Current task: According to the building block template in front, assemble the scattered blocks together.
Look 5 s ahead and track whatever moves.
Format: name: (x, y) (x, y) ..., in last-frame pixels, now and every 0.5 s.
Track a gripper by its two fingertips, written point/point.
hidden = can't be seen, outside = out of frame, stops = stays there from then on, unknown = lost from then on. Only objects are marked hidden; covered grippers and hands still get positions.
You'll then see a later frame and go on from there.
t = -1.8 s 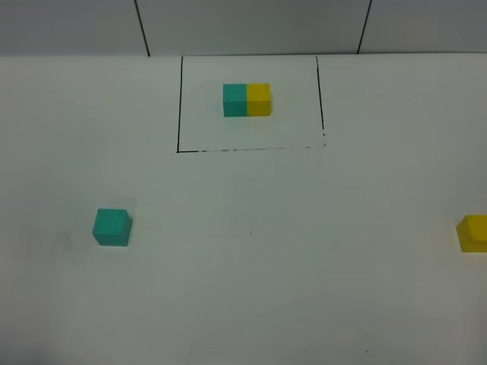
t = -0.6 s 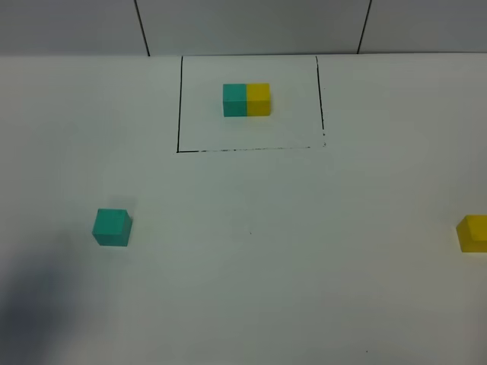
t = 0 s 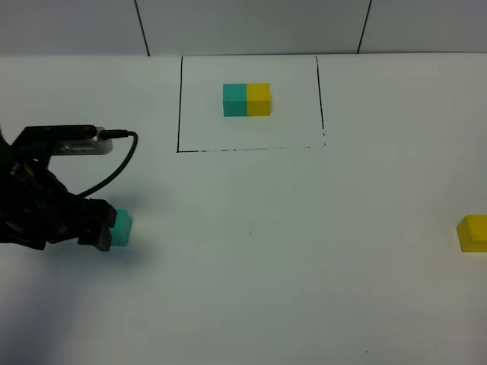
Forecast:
teal cube: (112, 227) (112, 227) (112, 227) (108, 225) (166, 197) (224, 178) (239, 183) (246, 189) stops
left gripper: (105, 248)/(41, 247) (127, 228)/(66, 228) (136, 234)/(77, 233) (122, 235)/(88, 231) (173, 199)/(156, 216) (225, 173)/(221, 205) (240, 178)/(235, 210) (246, 183)/(241, 215) (248, 175)/(244, 215) (227, 143)/(215, 174) (103, 106)/(94, 129)

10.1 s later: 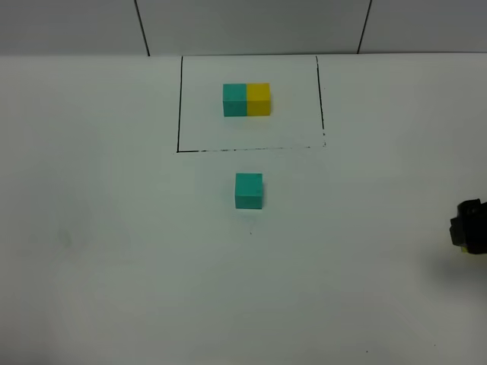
yellow cube: (476, 233) (476, 233) (476, 233) (473, 232) (440, 215) (382, 205) (324, 196) (287, 189) (280, 191) (277, 192) (275, 192)
right gripper: (454, 240)/(485, 243) (450, 238)/(485, 239) (446, 238)/(485, 236) (457, 242)/(484, 236) (432, 229)/(453, 212) (381, 223)/(391, 201) (329, 217)/(330, 190) (295, 214)/(290, 182) (288, 216)/(284, 184) (287, 217)/(282, 186) (287, 218)/(281, 186)

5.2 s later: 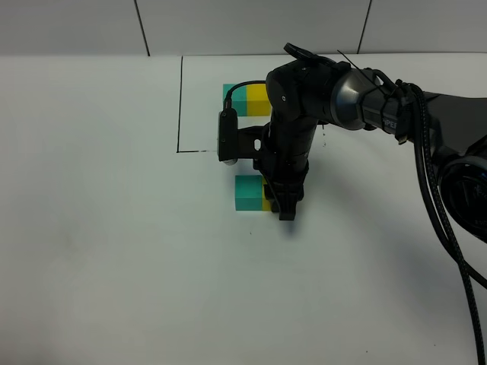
right gripper: (287, 218)/(281, 186) (280, 218)/(283, 171) (366, 184)/(374, 148) (449, 151)/(462, 126) outside outside outside outside outside outside outside

